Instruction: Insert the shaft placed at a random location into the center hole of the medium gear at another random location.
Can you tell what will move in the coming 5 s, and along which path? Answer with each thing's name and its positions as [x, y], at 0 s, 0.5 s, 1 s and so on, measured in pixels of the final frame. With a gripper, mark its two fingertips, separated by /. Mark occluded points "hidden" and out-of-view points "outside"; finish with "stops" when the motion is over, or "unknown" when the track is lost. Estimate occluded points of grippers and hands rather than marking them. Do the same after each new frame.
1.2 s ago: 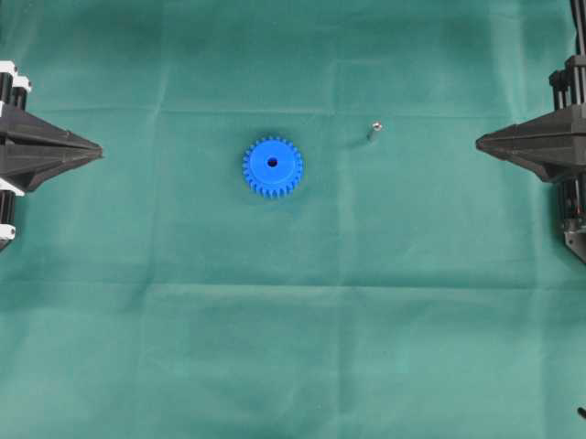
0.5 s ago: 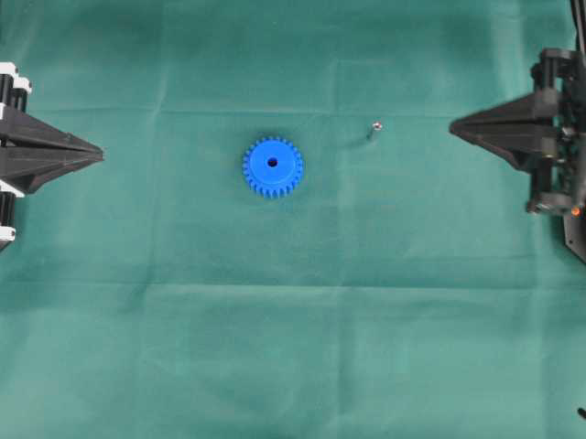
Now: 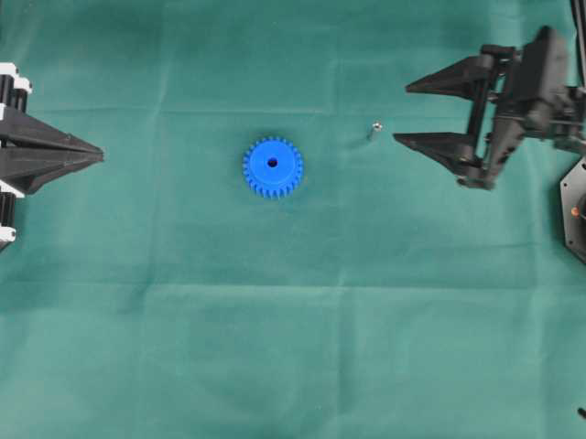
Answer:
small metal shaft: [375, 131] [375, 131] [374, 130] [374, 127] [374, 116] [347, 119] [312, 131] [287, 142] [269, 148] [266, 147] [271, 142]
robot's right gripper: [391, 137]/[404, 82] [368, 142]/[382, 94] [367, 144]/[379, 105] [372, 128]/[374, 121] [371, 109]/[373, 102] [357, 114]/[359, 106] [280, 135]/[282, 127] [264, 141]/[265, 133] [263, 148]/[264, 140] [261, 147]/[263, 139] [263, 139]/[265, 131]

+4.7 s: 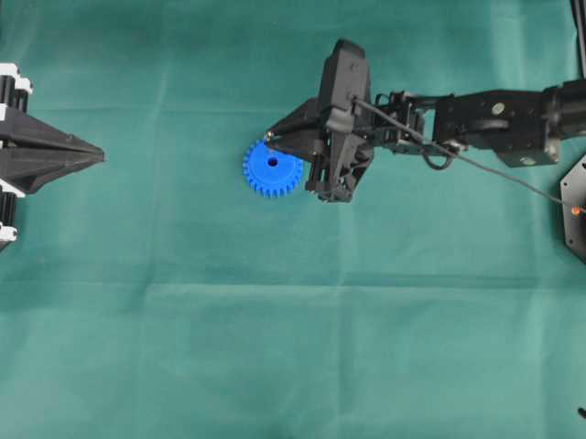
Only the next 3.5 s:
small metal shaft: [268, 142] [273, 143] [272, 150] [272, 150] [270, 149] [271, 155] [272, 161] [271, 162]
robot's right gripper: [263, 139]/[265, 131] [267, 142]/[269, 134] [268, 149]/[269, 141] [267, 148]/[269, 140] [264, 148]/[265, 140] [266, 153]/[268, 145] [266, 160]/[268, 152] [266, 160]/[268, 152]

